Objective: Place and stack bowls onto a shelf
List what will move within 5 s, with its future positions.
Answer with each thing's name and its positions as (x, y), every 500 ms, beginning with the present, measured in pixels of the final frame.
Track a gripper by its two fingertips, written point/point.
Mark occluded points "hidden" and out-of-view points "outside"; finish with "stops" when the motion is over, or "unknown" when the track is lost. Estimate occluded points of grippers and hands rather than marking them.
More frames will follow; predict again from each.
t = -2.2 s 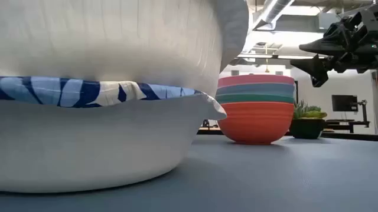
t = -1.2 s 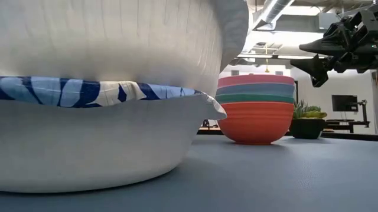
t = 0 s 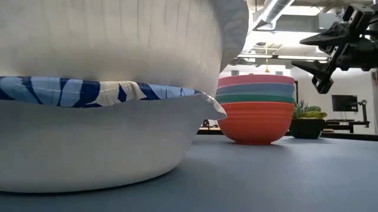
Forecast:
robot's left gripper: (102, 22)/(100, 9) outside outside outside outside outside outside outside outside stops
robot's right gripper: (299, 43)/(291, 65) (291, 26)/(289, 48) (267, 57)/(274, 73) (207, 56)/(216, 67) (192, 78)/(204, 85) (190, 95)/(203, 101) (199, 90)/(200, 90) (180, 33)/(181, 34) (181, 50)/(181, 51) (173, 69)/(174, 71) (171, 61)/(175, 69)

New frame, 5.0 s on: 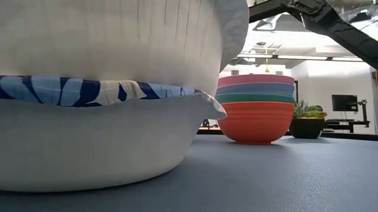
robot's left gripper: outside outside outside outside (92, 4)/outside (93, 4)/outside (93, 4)/outside (93, 4)/outside (93, 5)/outside (93, 8)/outside (92, 10)/outside
robot's right gripper: (171, 60)/(176, 69) (184, 28)/(187, 37) (198, 8)/(193, 17) (186, 89)/(176, 92) (175, 115)/(168, 116) (172, 122)/(168, 122) (174, 94)/(174, 95) outside (168, 21)/(168, 21) (164, 49)/(164, 48) (166, 54)/(166, 53)

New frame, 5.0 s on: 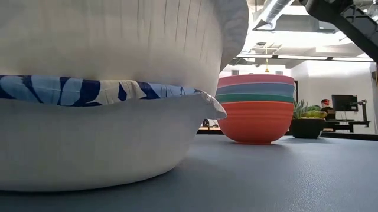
blue-patterned paper bowl: (97, 44) (97, 44) (97, 44) (97, 44) (97, 44) (97, 44) (97, 44) (97, 43) (116, 32) (142, 19) (162, 13)
robot's left gripper: (92, 10)/outside (91, 11)/(94, 1) (91, 12)/(94, 0) (91, 14)/outside (93, 10)/outside (93, 4)/outside (89, 9)/outside stops
robot's right gripper: (166, 54)/(166, 53) (165, 54)/(165, 53) (168, 56)/(167, 55) (169, 46)/(166, 40) outside outside outside outside/(200, 18) outside/(220, 2) outside outside

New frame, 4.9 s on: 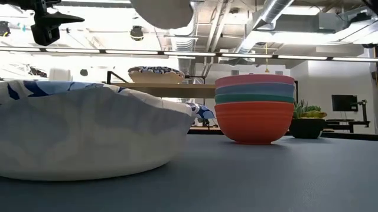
blue-patterned paper bowl: (162, 8) (160, 31) (159, 54) (158, 70) (159, 73) (159, 74) (159, 74) (159, 74) (159, 74) (159, 74) hidden
blue-patterned paper bowl: (86, 130) (86, 130) (86, 130) (86, 130) (86, 130) (86, 130) (86, 130) (86, 130) (86, 130) (86, 130) (93, 111)
robot's left gripper: (88, 9)/outside (89, 12)/outside (90, 14)/outside (90, 14)/outside (90, 14)/outside (89, 13)/outside (86, 12)/outside (86, 14)/outside (84, 13)/outside (86, 4)/outside (88, 1)/outside
robot's right gripper: outside (167, 24)/(168, 24) (165, 59)/(165, 59) (161, 60)/(161, 58) (162, 37)/(162, 33) outside outside outside outside (144, 12)/(133, 42) (147, 50)/(130, 69)

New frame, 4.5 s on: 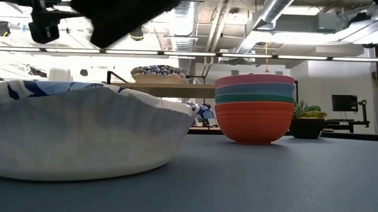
blue-patterned paper bowl: (86, 130) (93, 111) (99, 92) (106, 74) (135, 50) (164, 27) (163, 42) (162, 56) (161, 71) stops
robot's left gripper: (86, 4)/outside (88, 1)/outside outside (89, 4)/outside outside outside outside outside outside stops
robot's right gripper: (144, 12)/(133, 42) (147, 50)/(130, 69) (163, 113)/(155, 111) (199, 30)/(197, 33) outside (170, 13)/(170, 13) (179, 42)/(180, 42) (173, 56)/(173, 55) (169, 52)/(169, 47) (192, 21)/(194, 23) (229, 19)/(235, 27)

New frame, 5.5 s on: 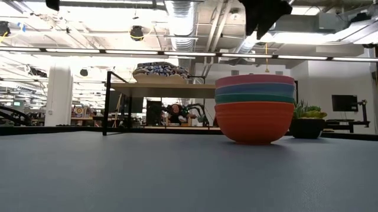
pink bowl: (255, 94) (255, 94) (255, 94) (253, 94) (253, 94) (256, 95) (255, 84) (241, 56) (228, 28) (215, 57) (206, 69)
robot's right gripper: (252, 36)/(261, 40) (276, 46)/(286, 50) (278, 82)/(288, 84) (268, 80)/(278, 83) (267, 82)/(277, 85) (270, 91)/(276, 93) (271, 84)/(272, 85) (258, 56)/(259, 57) (244, 36)/(245, 37) (228, 58)/(229, 59) (219, 78)/(220, 79)

